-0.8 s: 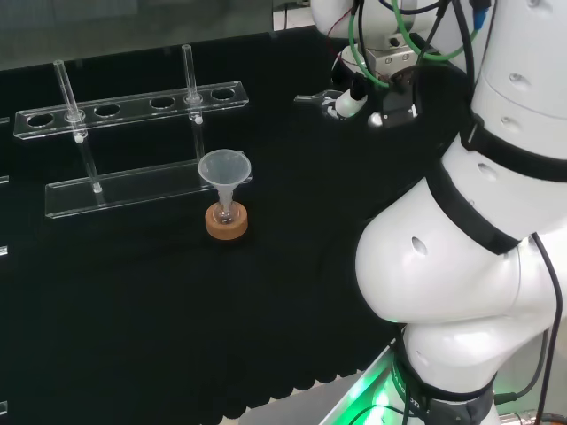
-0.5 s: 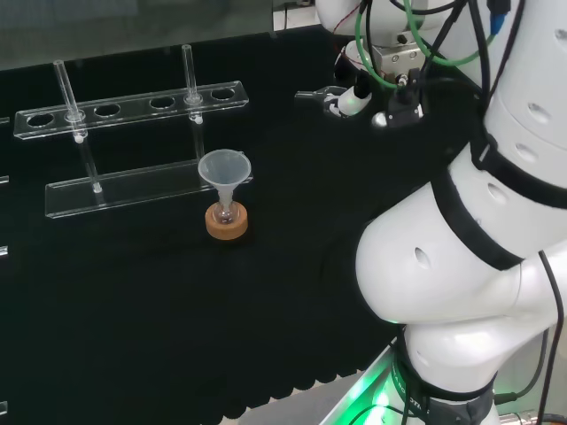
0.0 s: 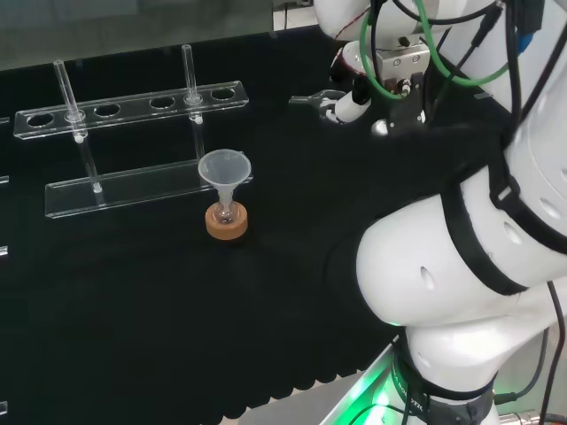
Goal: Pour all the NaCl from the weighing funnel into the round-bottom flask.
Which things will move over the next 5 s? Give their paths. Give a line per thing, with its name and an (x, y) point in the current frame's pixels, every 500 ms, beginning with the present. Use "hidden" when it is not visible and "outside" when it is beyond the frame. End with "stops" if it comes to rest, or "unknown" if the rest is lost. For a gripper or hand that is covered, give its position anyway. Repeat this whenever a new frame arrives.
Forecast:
glass weighing funnel: (325, 104) (302, 130) (290, 137) (278, 144) (269, 147) (266, 146) (264, 145) stops
robot's hand: (334, 105) (311, 129) (293, 143) (283, 146) (280, 147) (277, 144) (274, 142) (275, 144) (274, 141) stops

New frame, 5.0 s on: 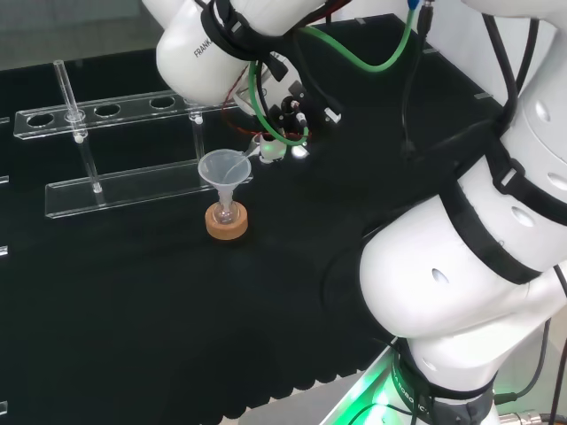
glass weighing funnel: (260, 143) (259, 143) (258, 143) (256, 142) (254, 141) (252, 139) (249, 138) (246, 137) (247, 137) (248, 137) (251, 133)
robot's hand: (272, 140) (272, 139) (271, 137) (269, 135) (268, 132) (264, 129) (263, 128) (260, 129) (260, 127) (261, 127) (266, 124)

